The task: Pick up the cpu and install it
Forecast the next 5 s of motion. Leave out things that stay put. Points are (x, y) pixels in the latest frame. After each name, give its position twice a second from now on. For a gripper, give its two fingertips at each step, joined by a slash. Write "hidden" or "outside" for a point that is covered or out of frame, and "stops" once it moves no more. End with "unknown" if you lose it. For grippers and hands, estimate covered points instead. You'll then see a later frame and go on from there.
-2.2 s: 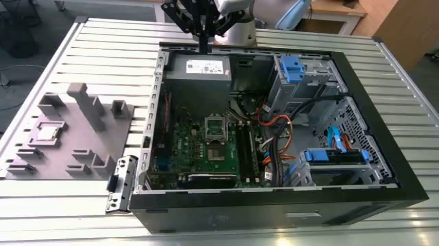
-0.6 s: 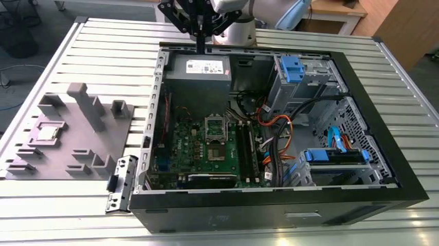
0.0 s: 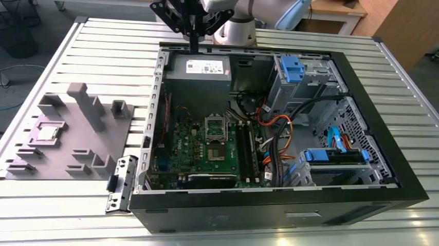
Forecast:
gripper: (196, 55)/(195, 55) (193, 55)/(193, 55) (193, 55)/(193, 55) (193, 55)/(192, 55) (190, 55)/(190, 55) (186, 55)/(186, 55) (185, 55)/(185, 55) (185, 55)/(185, 55) (184, 55)/(184, 55) (179, 55)/(179, 55) (172, 54)/(172, 54)

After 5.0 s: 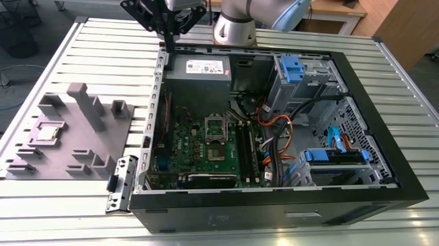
gripper: (172, 54)/(172, 54) (165, 54)/(165, 54) (157, 54)/(157, 54) (148, 54)/(148, 54) (137, 54)/(137, 54) (125, 54)/(125, 54) (113, 54)/(113, 54) (102, 54)/(101, 54) (90, 54)/(90, 54) (79, 54)/(79, 54) (70, 54)/(70, 54)

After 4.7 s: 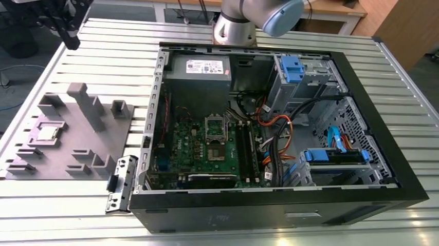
gripper: (76, 54)/(76, 54) (65, 54)/(65, 54) (55, 56)/(55, 56) (47, 59)/(47, 59) (42, 60)/(42, 60) (42, 60)/(42, 60) (41, 62)/(41, 62) (40, 67)/(39, 67) (39, 74)/(39, 74) (38, 80)/(37, 80) (35, 84)/(34, 84)

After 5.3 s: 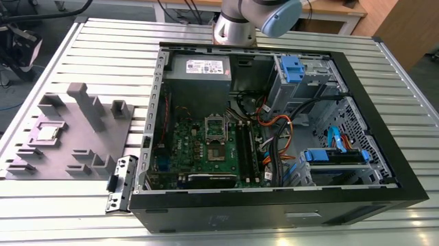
gripper: (34, 87)/(34, 87) (33, 91)/(33, 91) (32, 96)/(32, 96) (31, 101)/(31, 101) (31, 101)/(31, 101) (31, 101)/(31, 101) (31, 102)/(31, 102) (29, 103)/(29, 103) stops

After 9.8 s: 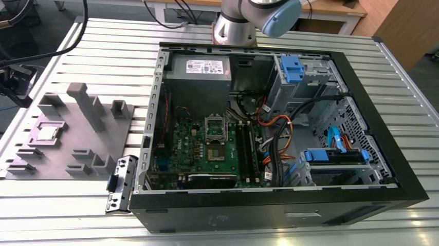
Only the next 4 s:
gripper: (31, 112)/(31, 112) (32, 115)/(32, 115) (34, 119)/(34, 119) (35, 120)/(34, 120) stops

